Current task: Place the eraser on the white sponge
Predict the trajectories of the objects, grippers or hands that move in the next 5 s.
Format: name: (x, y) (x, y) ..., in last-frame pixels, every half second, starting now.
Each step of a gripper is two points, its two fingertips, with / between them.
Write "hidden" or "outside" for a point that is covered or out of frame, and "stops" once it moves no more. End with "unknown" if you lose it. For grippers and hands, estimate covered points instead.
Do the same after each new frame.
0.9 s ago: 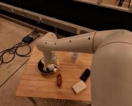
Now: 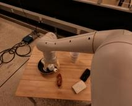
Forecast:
robot's right gripper: (46, 70)/(59, 68) (46, 70)/(59, 68) (46, 69)/(59, 68) (46, 69)/(59, 68) (47, 69)/(60, 68) (60, 67)/(72, 67) (68, 67)/(80, 68) (76, 70)/(87, 73) (79, 74)/(91, 78) (80, 74)/(90, 78) (80, 73)/(91, 77)

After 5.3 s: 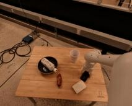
black eraser: (86, 75) (85, 75) (85, 74) (83, 73) (81, 75) (79, 79) (80, 84) (80, 86) (80, 86) (80, 86) (79, 85)
robot's right gripper: (80, 73)/(91, 77) (82, 74)/(89, 76) (85, 74)/(85, 75) (84, 72)/(84, 72) (80, 74)/(81, 74) (80, 78)/(81, 78) (81, 82)/(82, 83) (81, 85)/(82, 86) (80, 85)/(82, 86) (75, 84)/(86, 86) (73, 83)/(87, 86)

